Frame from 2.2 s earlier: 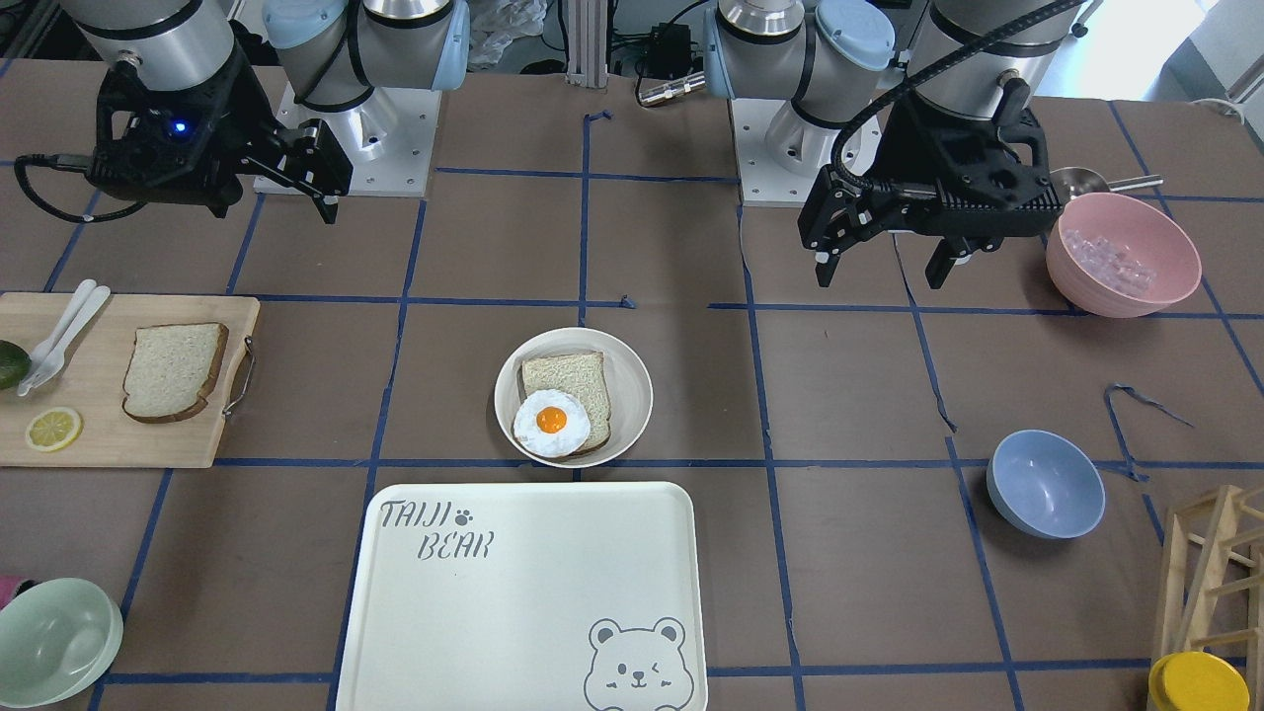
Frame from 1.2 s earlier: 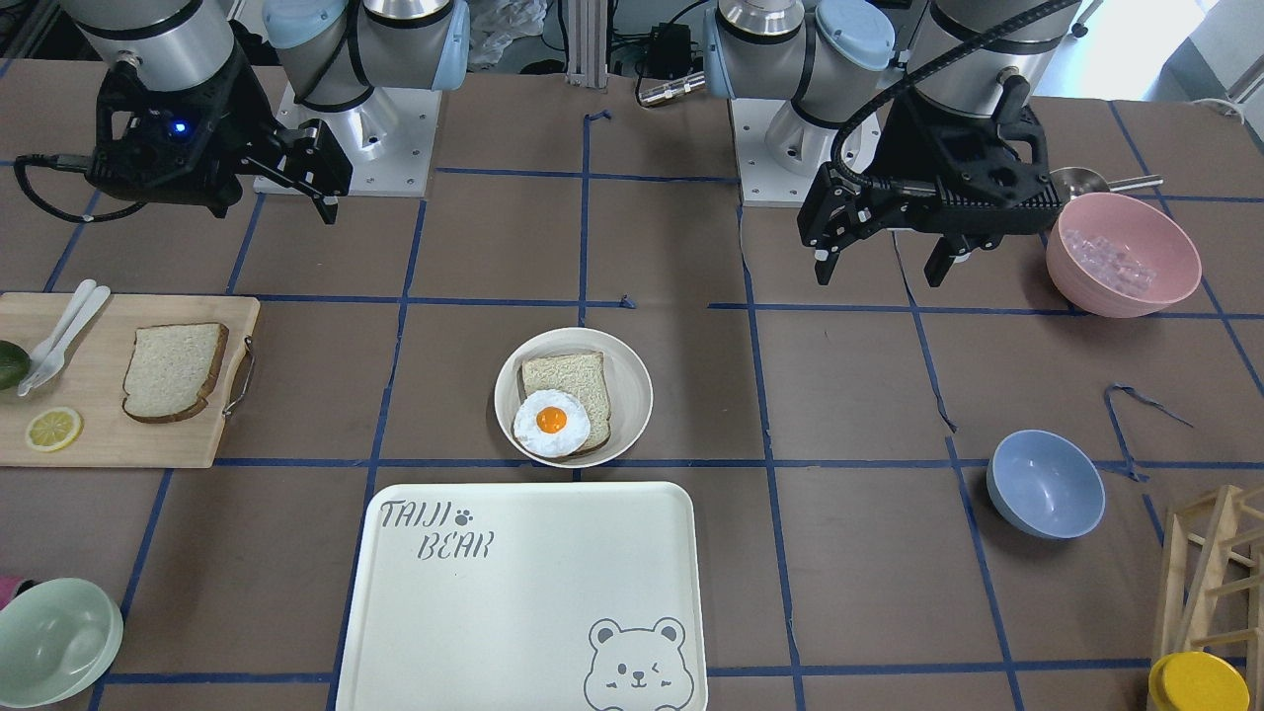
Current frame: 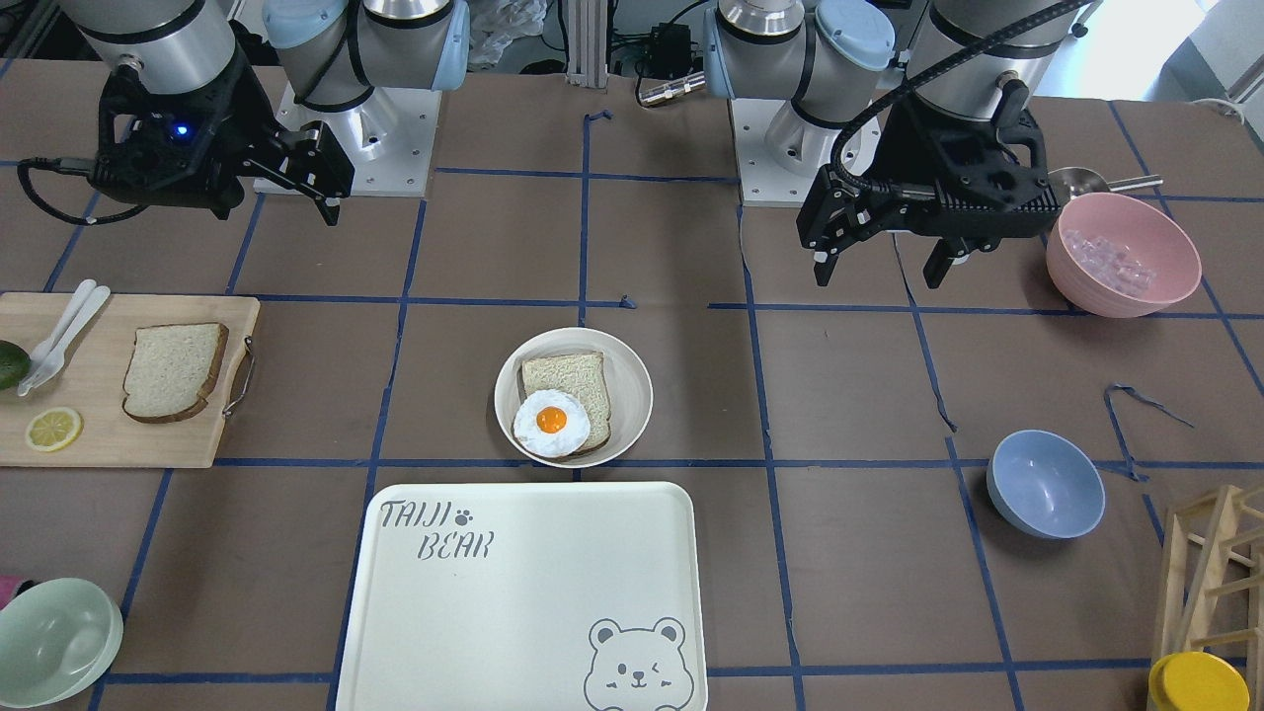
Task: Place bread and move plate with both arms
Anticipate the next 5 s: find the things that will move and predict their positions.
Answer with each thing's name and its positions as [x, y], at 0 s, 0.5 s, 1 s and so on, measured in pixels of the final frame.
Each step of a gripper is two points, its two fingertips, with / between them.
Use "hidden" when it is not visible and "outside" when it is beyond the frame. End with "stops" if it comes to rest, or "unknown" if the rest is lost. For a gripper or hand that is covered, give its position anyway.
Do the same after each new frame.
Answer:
robot's right gripper: [331, 218]/[232, 213] [331, 219]/[232, 213] [331, 222]/[232, 216] [320, 228]/[221, 220] [264, 244]/[168, 227] [199, 289]/[114, 262] [168, 383]/[105, 355] [195, 418]/[146, 392] [206, 421]/[165, 395] stops

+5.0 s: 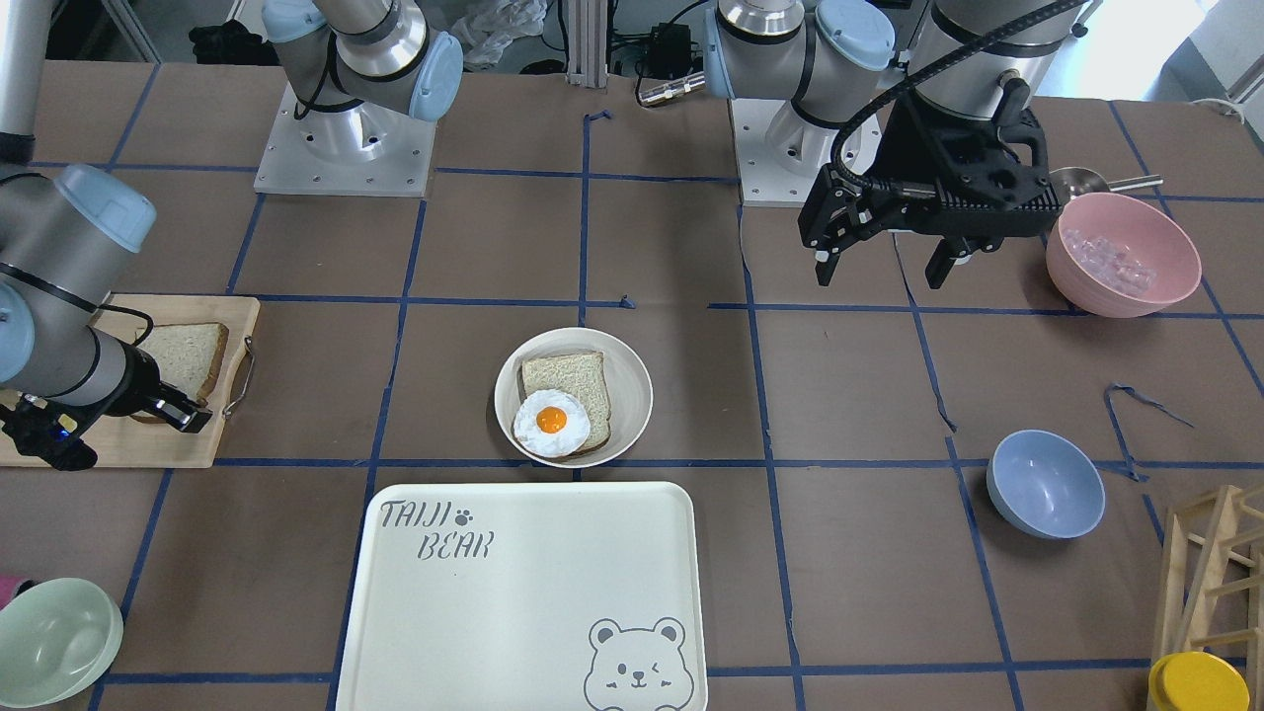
bread slice with brown crust: [174, 371] [173, 371] [171, 370] [170, 369] [146, 369] [212, 369] [353, 372] [512, 375] [544, 378] [552, 381] [555, 391]
robot's right gripper: [204, 418]/[171, 395] [204, 409]/[184, 395] [192, 402]/[186, 398] [181, 398]/[175, 394] [140, 389]/[135, 386] [176, 385]/[171, 381] [384, 389]/[380, 384] [524, 389]/[520, 384] [548, 390]/[545, 385] [551, 392]/[547, 387] [563, 422]/[550, 407]

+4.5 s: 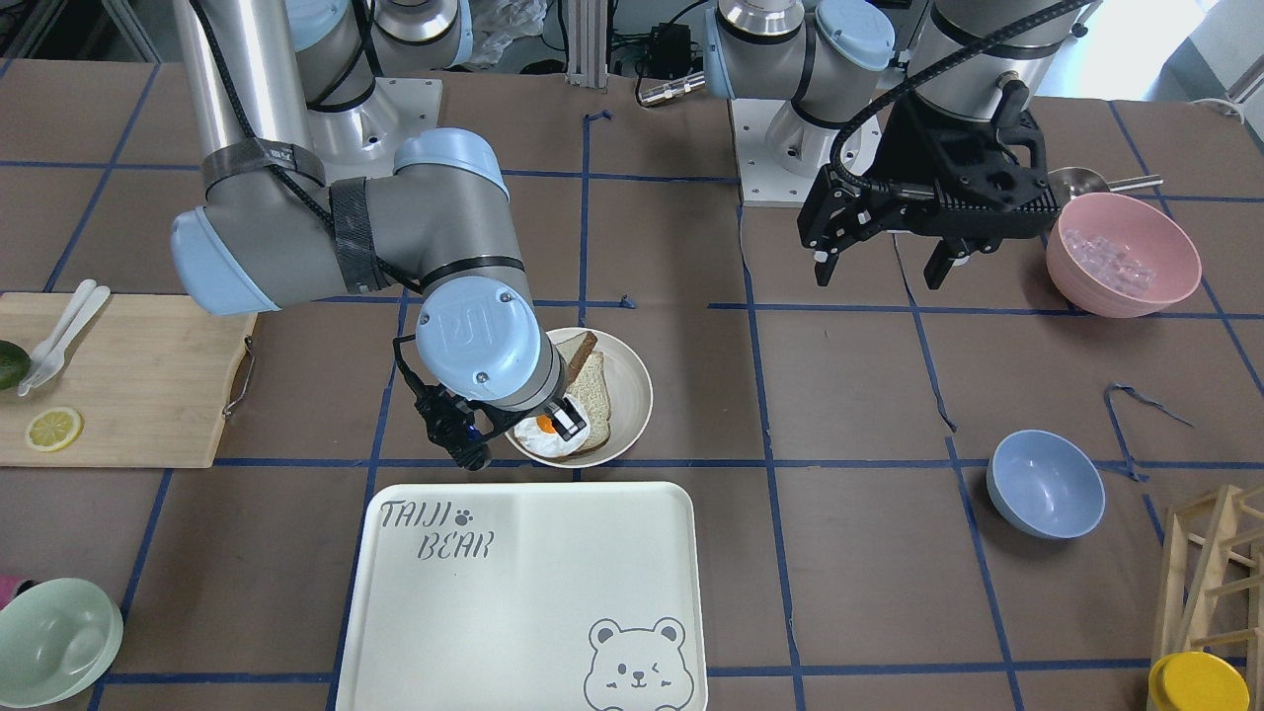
bread slice with brown crust: [553, 381] [555, 392] [558, 403] stops
robot's left gripper: [923, 281]/[824, 279] [922, 282]/[823, 279] [921, 282]/[823, 279] [922, 281]/[823, 279] [924, 281]/[824, 279] [919, 286]/[821, 284] [831, 366]/[751, 367] [708, 388]/[638, 390] [690, 397]/[625, 400] [667, 391]/[608, 394] [658, 395]/[610, 397]
robot's right gripper: [552, 394]/[548, 389] [565, 425]/[549, 406] [574, 433]/[536, 394] [499, 429]/[423, 396] [381, 378]/[289, 359] [361, 324]/[263, 313] [360, 308]/[260, 301] [359, 306]/[262, 302] [359, 306]/[265, 303] [359, 311]/[264, 310] [361, 317]/[268, 315]

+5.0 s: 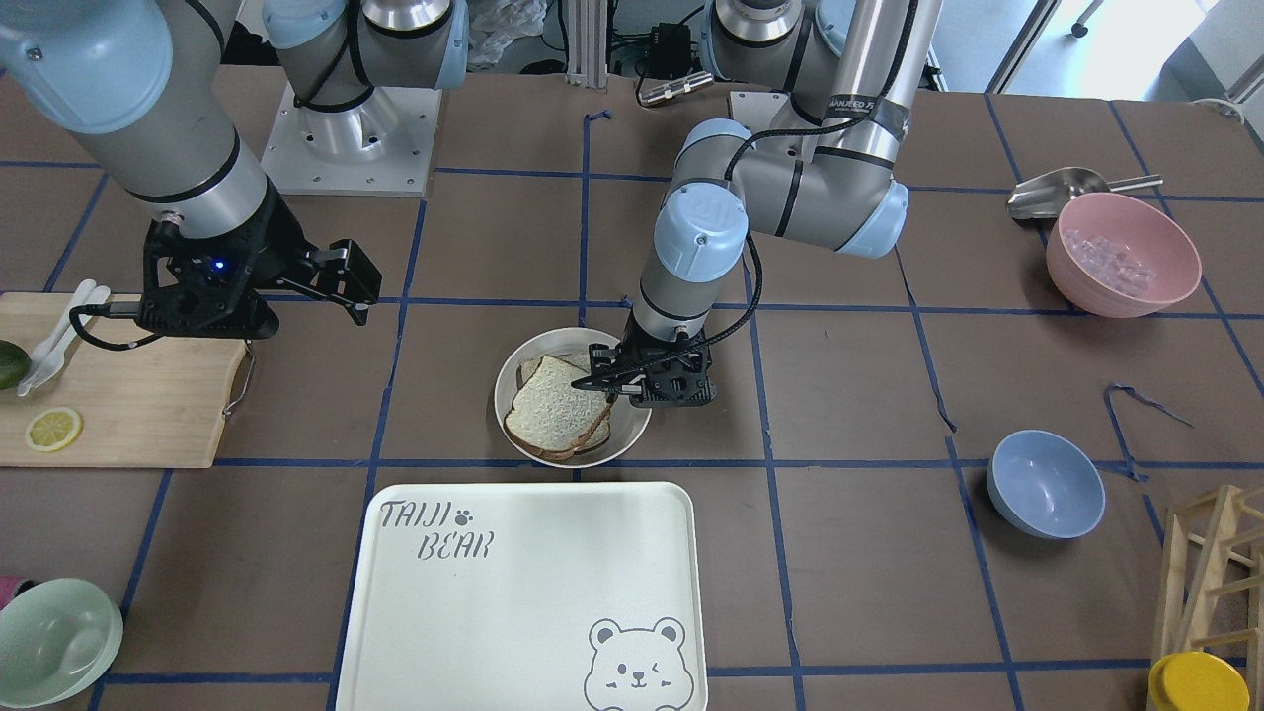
bread slice with brown crust: [559, 409] [559, 409] [559, 409] [559, 407] [557, 407] [553, 412] [549, 416] [554, 454] [552, 508] [535, 587] [525, 609]
round white plate: [573, 397] [573, 397] [573, 397] [571, 397] [568, 398] [567, 401] [565, 405] [567, 441] [564, 493] [549, 569] [536, 592]
pale bread slice: [565, 401] [565, 401] [565, 401] [563, 401] [560, 403] [558, 407] [555, 411] [557, 446] [554, 497] [537, 573] [527, 593]
robot's left gripper: [658, 395]/[611, 396] [663, 400]/[615, 400] [673, 398]/[625, 398] [652, 394]/[631, 394] [644, 393]/[639, 393] [641, 397]/[639, 397] [641, 394]/[639, 394] [651, 408]/[649, 408] [651, 471]/[648, 471] [636, 548]/[632, 549] [618, 574]/[615, 575]
robot's right gripper: [361, 317]/[268, 315] [365, 313]/[270, 313] [359, 311]/[263, 310] [355, 302]/[260, 299] [352, 284]/[254, 282] stops

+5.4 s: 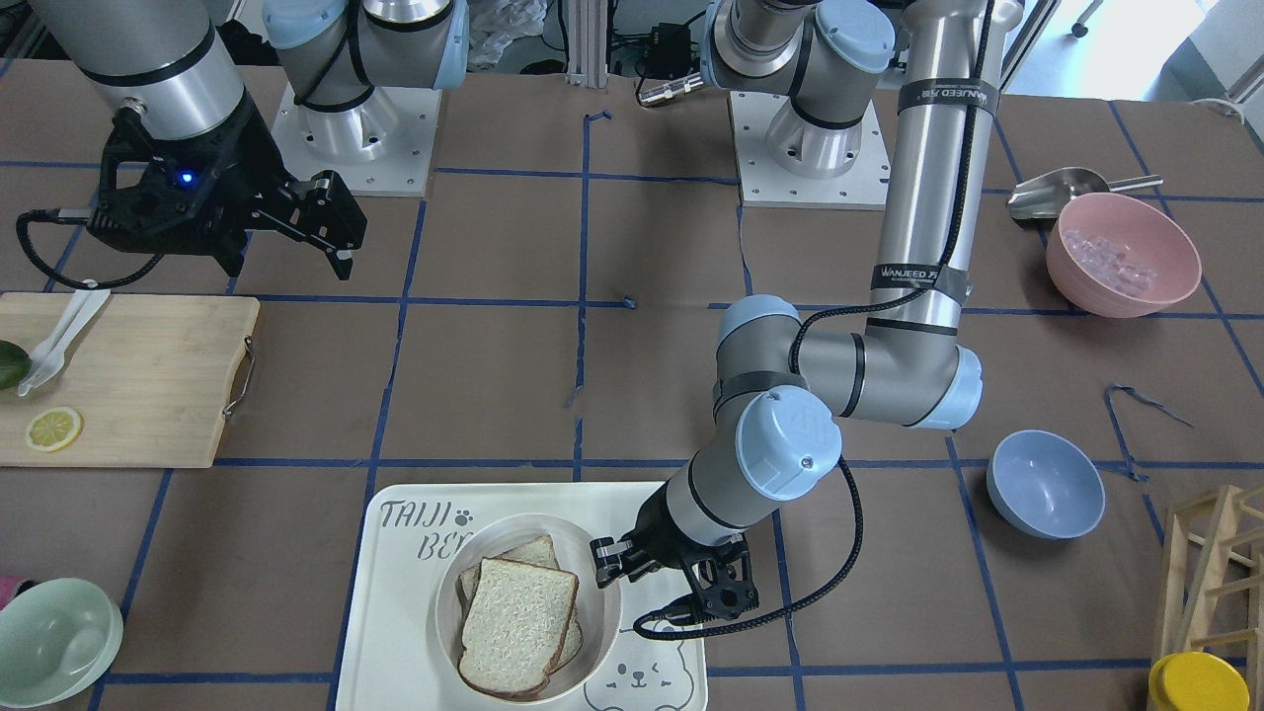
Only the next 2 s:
robot's left gripper: [624, 573]/[604, 578] [660, 555]/[596, 567] [780, 445]/[693, 446] [889, 279]/[801, 278] [893, 284]/[798, 281]

